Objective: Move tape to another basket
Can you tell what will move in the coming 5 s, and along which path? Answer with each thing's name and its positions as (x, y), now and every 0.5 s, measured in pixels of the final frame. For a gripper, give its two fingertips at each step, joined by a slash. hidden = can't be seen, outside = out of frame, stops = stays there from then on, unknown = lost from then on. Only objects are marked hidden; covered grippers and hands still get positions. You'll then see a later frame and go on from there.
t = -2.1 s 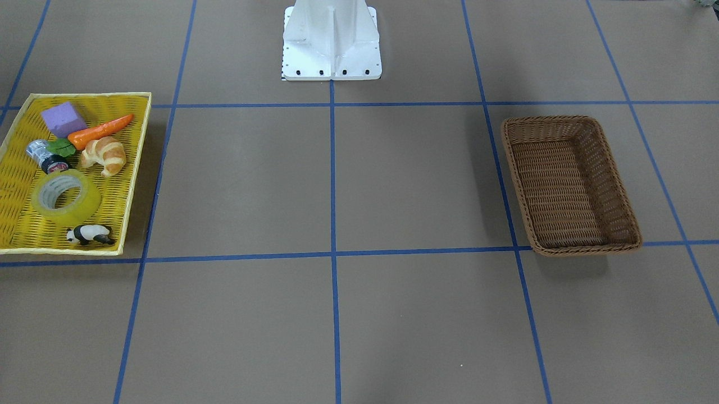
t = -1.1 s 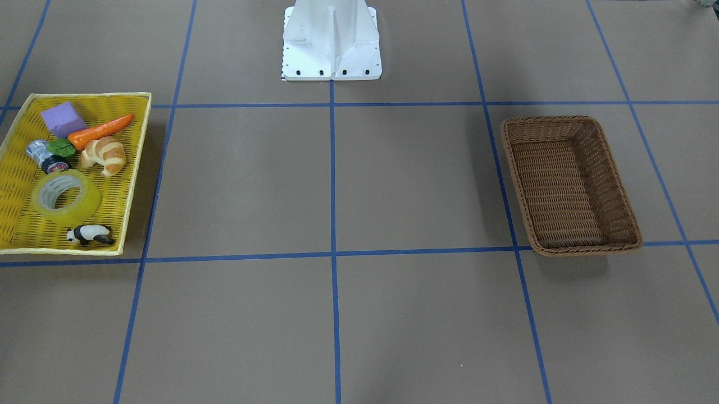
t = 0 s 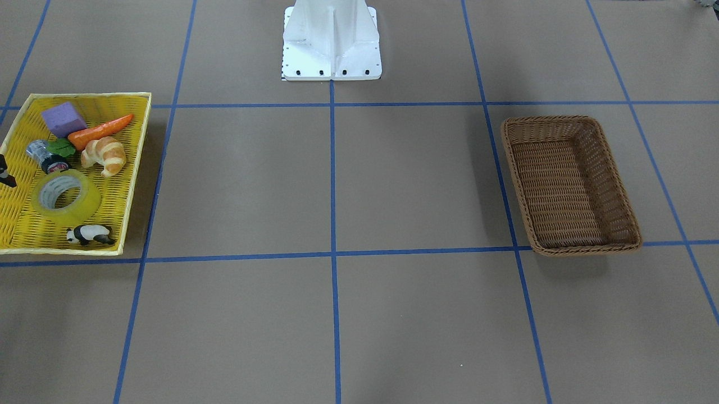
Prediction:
yellow tape roll: (67, 196) (67, 196) (67, 196) (67, 196) (66, 195) (65, 194) (97, 192) (156, 191) (213, 156) (269, 116) (326, 75)
robot's left gripper: outside outside outside outside outside outside outside outside outside/(696, 177) (619, 165)/(618, 144) (490, 118)/(488, 96)
robot's right gripper: (28, 177)/outside (58, 179)/(19, 200) (69, 183)/(31, 202) (72, 184)/(36, 202) (71, 192)/(54, 200) (62, 197)/(53, 202) (68, 194)/(59, 199) (133, 196)/(124, 201) (212, 172)/(205, 176) (271, 130)/(266, 136) (317, 92)/(312, 100)

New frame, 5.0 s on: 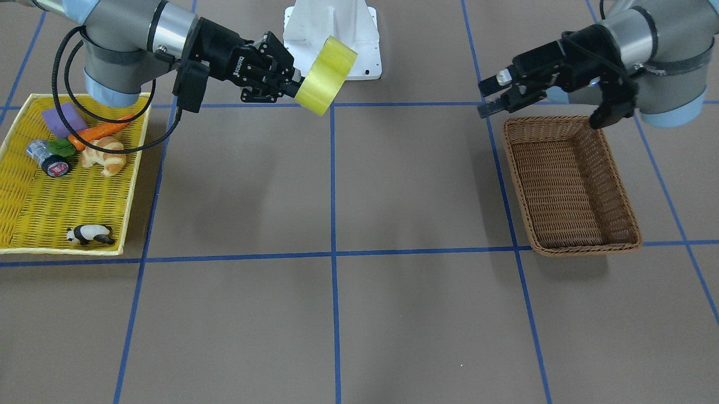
yellow tape roll: (326, 75) (334, 60) (342, 45) (349, 31) (352, 30) (352, 29) (355, 29) (361, 32) (356, 35) (356, 28) (361, 26)
robot's left gripper: (490, 118)/(488, 96) (408, 67)/(398, 39) (386, 38)/(376, 5) (381, 32)/outside (369, 23)/outside (361, 18)/outside (360, 19)/outside (359, 17)/outside (358, 11)/outside (357, 2)/outside (366, 7)/(364, 1)
robot's right gripper: (317, 92)/(312, 100) (336, 69)/(332, 77) (341, 50)/(336, 59) (343, 42)/(338, 52) (344, 42)/(340, 51) (345, 41)/(341, 50) (346, 39)/(341, 48) (346, 38)/(342, 47) (349, 26)/(335, 54) (347, 16)/(329, 53) (309, 34)/(292, 69)

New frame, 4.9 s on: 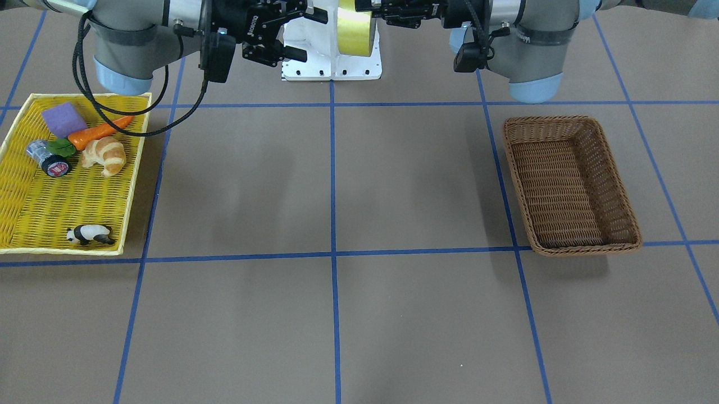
yellow tape roll: (356, 22) (400, 62) (480, 136) (585, 174) (622, 187) (607, 181) (590, 178) (565, 186) (555, 190) stops
robot's left gripper: (362, 4)/outside (391, 37)/(390, 31) (486, 136)/(483, 131) (614, 198)/(608, 194) (647, 203)/(639, 201) (613, 197)/(604, 197) (601, 185)/(590, 185) (599, 185)/(575, 185) (637, 178)/(590, 177) outside/(712, 170) outside
robot's right gripper: (330, 21)/(313, 57) (232, 90)/(213, 121) (106, 178)/(80, 206) (13, 251)/outside outside outside outside outside outside outside outside

